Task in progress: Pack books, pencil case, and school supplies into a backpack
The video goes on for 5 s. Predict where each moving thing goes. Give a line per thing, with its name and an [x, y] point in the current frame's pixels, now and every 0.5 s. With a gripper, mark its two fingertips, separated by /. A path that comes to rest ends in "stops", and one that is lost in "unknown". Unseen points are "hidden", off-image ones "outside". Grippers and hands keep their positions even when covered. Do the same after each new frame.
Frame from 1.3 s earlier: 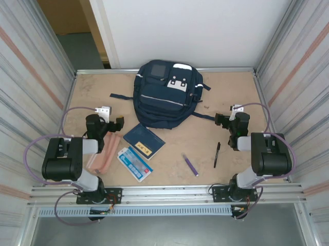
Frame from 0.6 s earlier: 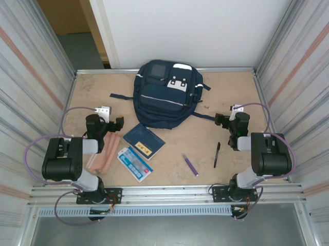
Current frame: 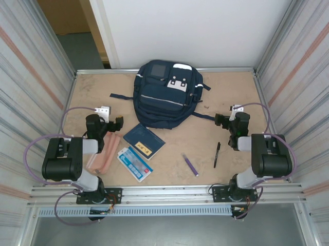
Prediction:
robot's left gripper: [105, 114]/[121, 116] [102, 104]/[120, 103] [135, 119]/[146, 114] [141, 115]/[151, 110] [180, 100]/[192, 106] [176, 101]/[187, 109] [181, 104]/[181, 104] [178, 97]/[178, 98] [177, 96]/[177, 96] [175, 97]/[175, 97] [171, 93]/[172, 93]
robot's right gripper: [221, 114]/[238, 115] [216, 105]/[233, 108] [199, 122]/[212, 123] [191, 117]/[204, 118] [209, 110]/[221, 116] [211, 116]/[224, 123] [206, 118]/[218, 122] [198, 114]/[210, 114] [194, 113]/[202, 110] [188, 111]/[193, 109] [184, 113]/[186, 113]

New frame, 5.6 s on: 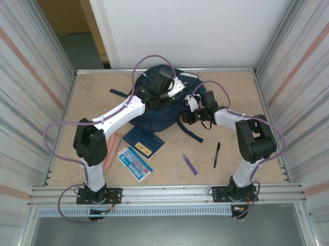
robot's left gripper: [171, 94]/[171, 94] [170, 97]/[170, 97] [169, 99]/[169, 99] [169, 97]/[169, 97] [172, 97]/[172, 97] [182, 97]/[182, 97] [174, 95]/[185, 105] [162, 118]/[174, 122] [165, 126]/[175, 128] [160, 126]/[170, 128] [161, 128]/[171, 130]
robot's right gripper: [181, 116]/[182, 115] [185, 120]/[192, 118] [184, 116]/[187, 114] [184, 118]/[184, 118] [179, 122]/[179, 122] [177, 127]/[177, 127] [177, 133]/[179, 132] [184, 129]/[188, 128] [185, 120]/[191, 125] [178, 117]/[182, 123] [174, 116]/[174, 116]

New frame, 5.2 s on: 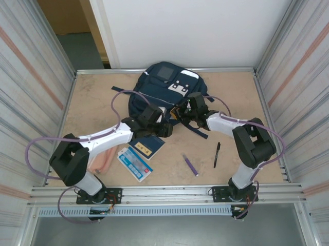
navy blue backpack: [167, 97] [165, 97] [164, 97] [166, 98] [170, 100] [175, 100] [179, 100] [181, 100] [182, 100] [184, 101] [186, 103]
robot's left gripper: [161, 128]/[172, 130] [166, 122]/[174, 123] [163, 121]/[169, 121] [167, 123]/[169, 123] [164, 126]/[165, 126] [160, 126]/[161, 126] [177, 126]/[178, 127] [189, 128]/[190, 128] [179, 128]/[180, 128] [178, 128]/[179, 128] [192, 131]/[192, 131]
robot's right gripper: [172, 112]/[172, 112] [168, 109]/[168, 109] [165, 109]/[165, 109] [171, 108]/[171, 108] [179, 108]/[179, 108] [192, 108]/[192, 108] [196, 108]/[201, 116] [190, 121]/[194, 127] [194, 123]/[194, 123] [201, 117]/[206, 125] [195, 122]/[200, 133]

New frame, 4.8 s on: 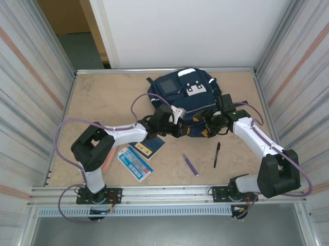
navy blue backpack: [186, 103] [186, 103] [186, 103] [185, 103] [184, 105] [184, 105] [183, 105] [183, 105] [177, 101] [171, 98] [173, 98]
robot's left gripper: [190, 130]/[190, 130] [189, 133]/[190, 133] [165, 118]/[165, 118] [157, 112]/[158, 112] [140, 110]/[146, 109] [154, 118]/[164, 119] [166, 125]/[176, 127] [159, 129]/[170, 130] [133, 132]/[146, 131] [132, 139]/[143, 136] [148, 110]/[159, 107]
robot's right gripper: [196, 119]/[202, 130] [197, 129]/[198, 130] [197, 127]/[197, 127] [190, 126]/[190, 126] [190, 120]/[197, 125] [218, 112]/[235, 119] [209, 120]/[219, 125] [205, 113]/[212, 118] [202, 105]/[202, 105] [187, 79]/[187, 79] [190, 86]/[190, 86]

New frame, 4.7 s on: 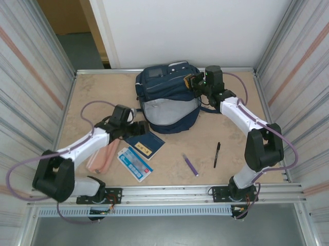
navy blue backpack: [169, 97] [176, 99] [183, 101] [189, 103] stops
dark blue book with yellow label: [144, 141] [144, 141] [144, 141] [144, 141] [145, 141] [145, 141] [146, 140] [147, 139] [148, 138] [149, 137] [151, 137]
robot's left gripper: [138, 131]/[149, 128] [149, 105]/[160, 101] [143, 113]/[154, 110] [130, 137]/[141, 133] [132, 145]/[139, 142] [130, 144]/[137, 142] [132, 142]/[140, 138] [136, 137]/[143, 133] [140, 137]/[141, 136] stops
robot's right gripper: [186, 78]/[187, 78] [194, 90]/[194, 90] [201, 100]/[201, 100] [194, 119]/[199, 122] [156, 131]/[162, 130] [156, 139]/[160, 139] [157, 144]/[160, 143] [153, 142]/[155, 142] [155, 140]/[161, 139] [161, 141]/[170, 139] [153, 142]/[160, 144]

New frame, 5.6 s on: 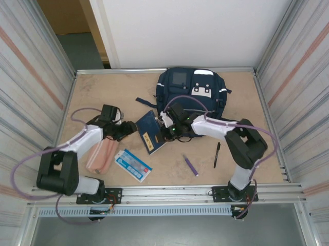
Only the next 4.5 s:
dark blue book with yellow label: [152, 132] [159, 129] [161, 146] [160, 141] [160, 101] [162, 103] [164, 105] [165, 107] [167, 105] [176, 99]
robot's left gripper: [130, 134]/[137, 130] [129, 106]/[138, 114] [152, 128]/[153, 147] [159, 133]/[159, 135] [148, 96]/[149, 96] [153, 98]/[153, 96] [151, 102]/[151, 100] [151, 105]/[151, 103] [151, 107]/[151, 105] [143, 112]/[145, 102]
robot's right gripper: [157, 139]/[158, 139] [172, 135]/[173, 134] [176, 147]/[176, 146] [177, 137]/[180, 128] [190, 111]/[202, 118] [170, 105]/[175, 121] [170, 101]/[171, 118] [171, 103]/[172, 120] [163, 106]/[163, 107] [174, 100]/[175, 101]

